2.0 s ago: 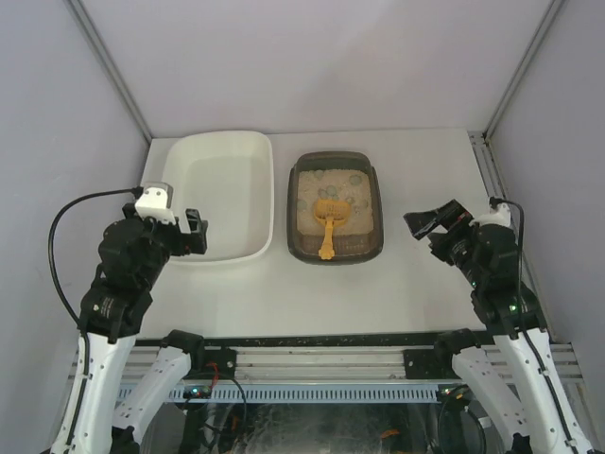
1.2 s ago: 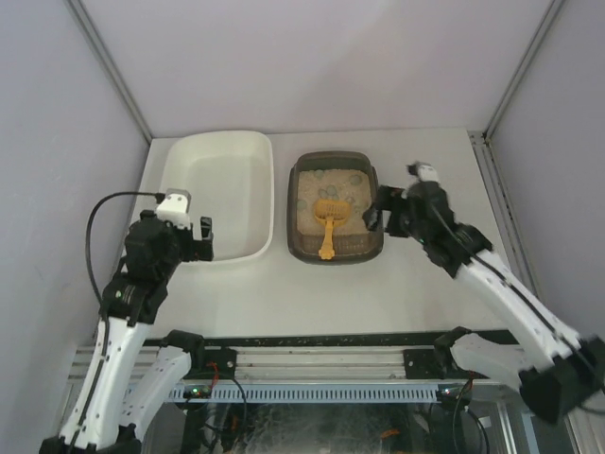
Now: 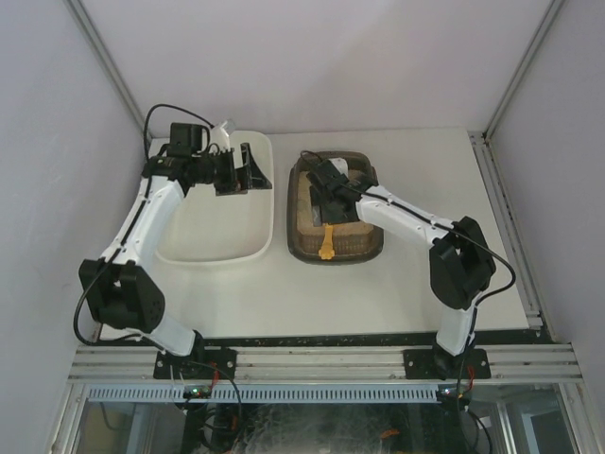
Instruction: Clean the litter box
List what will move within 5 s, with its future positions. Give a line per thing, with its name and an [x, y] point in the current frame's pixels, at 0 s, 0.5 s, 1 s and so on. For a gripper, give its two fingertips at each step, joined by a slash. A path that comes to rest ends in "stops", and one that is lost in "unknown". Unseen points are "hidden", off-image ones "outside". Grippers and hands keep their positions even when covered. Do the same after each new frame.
orange litter scoop: [331, 221] [331, 221] [331, 219] [337, 206] [327, 206] [328, 202] [329, 200] [329, 196] [324, 185] [328, 182] [342, 191]
robot's left gripper: [248, 191]/[270, 186] [254, 176]/[275, 172] [254, 177]/[275, 173] [275, 156]/[300, 155] [297, 174]/[314, 170] [309, 187]/[323, 182] [321, 184]/[321, 184] [316, 182]/[317, 182] [312, 172]/[312, 171] [303, 172]/[320, 168] [285, 163]/[309, 156]
robot's right gripper: [323, 221]/[345, 219] [325, 230]/[348, 228] [331, 233]/[334, 233] [335, 221]/[341, 221] [329, 221]/[335, 220] [329, 214]/[335, 213] [324, 211]/[336, 210] [325, 219]/[342, 225] [327, 216]/[333, 220] [330, 212]/[331, 213] [344, 223]/[347, 223]

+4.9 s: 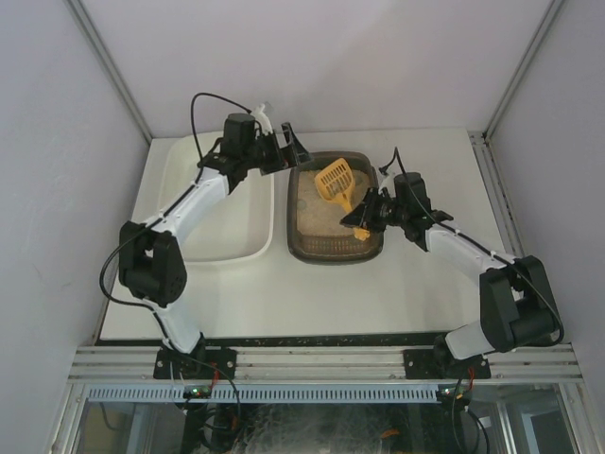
orange litter scoop: [340, 190] [350, 197] [353, 197] [345, 203] [332, 205] [324, 202] [321, 201] [319, 202] [319, 202] [320, 207] [320, 209]
robot's left gripper: [288, 165]/[312, 158] [250, 159]/[281, 154] [226, 168]/[261, 166] [254, 183]/[287, 180] [262, 180]/[293, 172] [243, 177]/[272, 164] [240, 180]/[269, 167] [241, 179]/[270, 166] [244, 183]/[272, 171] stops
robot's right gripper: [343, 222]/[345, 223] [349, 231]/[352, 231] [354, 219]/[358, 219] [352, 233]/[356, 232] [339, 234]/[343, 233] [326, 233]/[330, 233] [320, 227]/[322, 228] [319, 235]/[321, 236] [321, 235]/[324, 235] [325, 239]/[328, 240] [330, 241]/[333, 241]

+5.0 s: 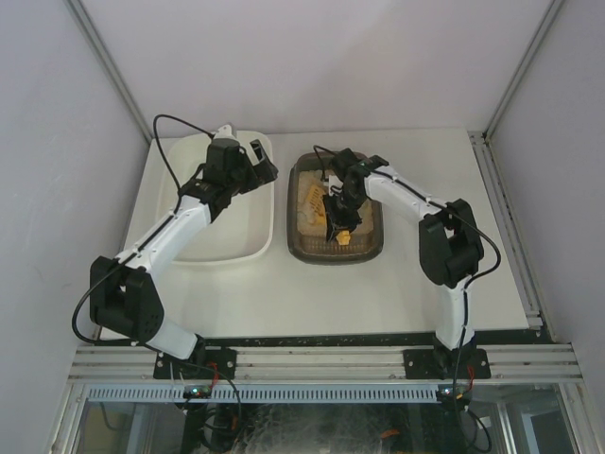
orange litter scoop: [320, 209] [317, 208] [333, 205] [345, 196] [346, 186] [330, 189] [329, 191] [326, 194] [327, 195] [331, 197] [337, 201]
robot's left gripper: [248, 181]/[275, 170] [250, 182]/[278, 171] [252, 183]/[280, 172] [260, 180]/[288, 169] [276, 175]/[301, 162] [275, 173]/[300, 161] [272, 177]/[298, 165] [271, 176]/[297, 164] [265, 171]/[292, 160] [249, 169]/[275, 156] [211, 160]/[244, 155]
robot's right gripper: [330, 241]/[334, 241] [322, 244]/[325, 244] [328, 244]/[330, 245] [344, 234]/[347, 235] [341, 223]/[345, 224] [331, 229]/[335, 229] [346, 229]/[350, 228] [338, 232]/[342, 231] [328, 235]/[331, 234] [326, 233]/[329, 234] [331, 236]/[333, 237]

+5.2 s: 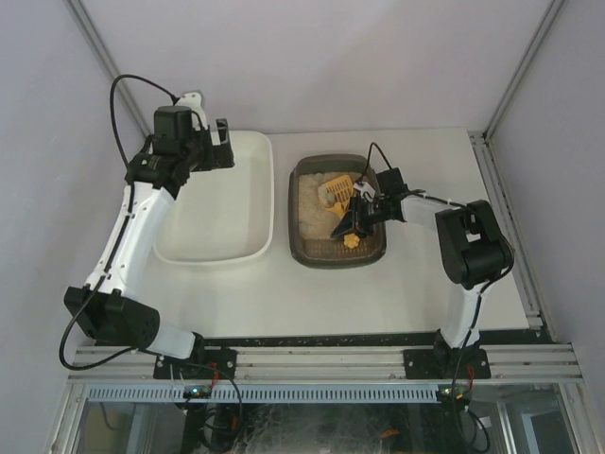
orange litter scoop: [340, 203] [337, 192] [348, 199] [350, 196] [340, 205] [342, 199] [333, 192] [283, 181] [255, 210] [264, 210] [306, 187]
grey litter clump: [329, 198] [328, 185] [339, 191] [354, 195] [342, 204] [337, 197] [327, 193] [279, 184] hidden hidden [226, 222]
grey litter clump: [323, 193] [327, 183] [338, 187] [337, 192] [328, 202] [331, 198] [321, 192] [275, 183] hidden hidden [250, 252]
robot's left gripper: [195, 157]/[231, 154] [180, 160]/[217, 160] [176, 170]/[214, 174] [153, 187]/[192, 185] [161, 189]/[199, 188] [165, 191]/[202, 190] [170, 192]/[207, 192] [129, 176]/[160, 166] [111, 174]/[138, 158] [123, 184]/[148, 169] [196, 163]/[226, 155]
robot's right gripper: [331, 237]/[333, 238] [330, 224]/[331, 226] [333, 235]/[334, 236] [329, 234]/[330, 235] [324, 245]/[325, 245] [326, 234]/[327, 235] [324, 233]/[325, 234] [282, 226]/[284, 225] [284, 252]/[287, 249] [288, 243]/[289, 240] [338, 205]/[341, 204]

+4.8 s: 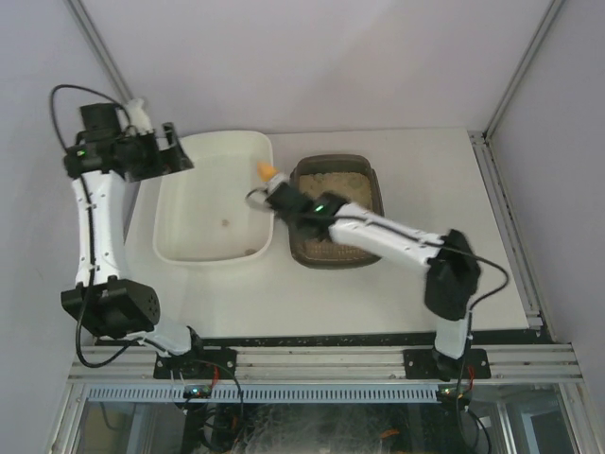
orange litter scoop: [281, 190] [343, 185] [347, 192] [346, 195] [334, 197] [329, 200] [334, 207] [337, 206] [345, 199] stops
grey litter clump: hidden [334, 195] [334, 195] [334, 195] hidden [321, 202] [321, 203] [327, 198] [336, 192] stops
robot's left gripper: [160, 172]/[192, 164] [265, 161]/[288, 146] [282, 172]/[303, 152] [263, 181]/[284, 161] [257, 178]/[279, 158] [254, 179]/[276, 160] [239, 172]/[265, 159] [201, 174]/[235, 166] [177, 206]/[214, 202] [171, 207]/[209, 206] [176, 208]/[213, 207]
robot's right gripper: [308, 226]/[311, 223] [343, 232]/[346, 232] [354, 227]/[357, 226] [356, 233]/[360, 232] [334, 237]/[338, 237] [322, 236]/[325, 237] [324, 237]/[327, 238] [329, 239]/[330, 241] stops

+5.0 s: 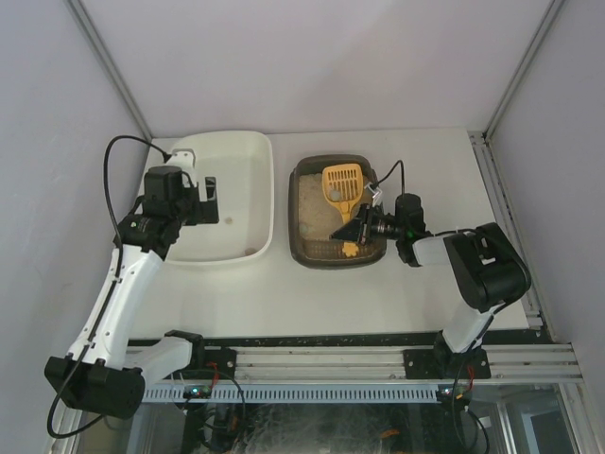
orange litter scoop: [344, 197] [345, 195] [342, 192] [337, 192] [335, 192] [337, 192] [336, 178] [296, 188] [270, 213] [289, 203] [327, 172]
grey litter clump: [336, 196] [336, 192] [332, 190] [327, 190] [325, 191] [327, 190] [325, 178] [288, 191] hidden hidden [186, 254]
robot's left gripper: [176, 208]/[213, 207] [178, 210]/[215, 211] [177, 210]/[214, 211] [177, 211]/[213, 212] [191, 206]/[221, 205] [202, 207]/[227, 202] [203, 211]/[227, 205] [169, 207]/[197, 193] [145, 214]/[166, 190] [140, 214]/[162, 190] [185, 161]/[215, 151]
robot's right gripper: [329, 237]/[330, 237] [331, 230]/[331, 231] [328, 227]/[328, 229] [324, 227]/[324, 228] [323, 226]/[324, 228] [328, 225]/[329, 227] [329, 217]/[330, 218] [295, 219]/[298, 219] [289, 253]/[292, 251] [291, 252]/[293, 249] [316, 210]/[320, 208]

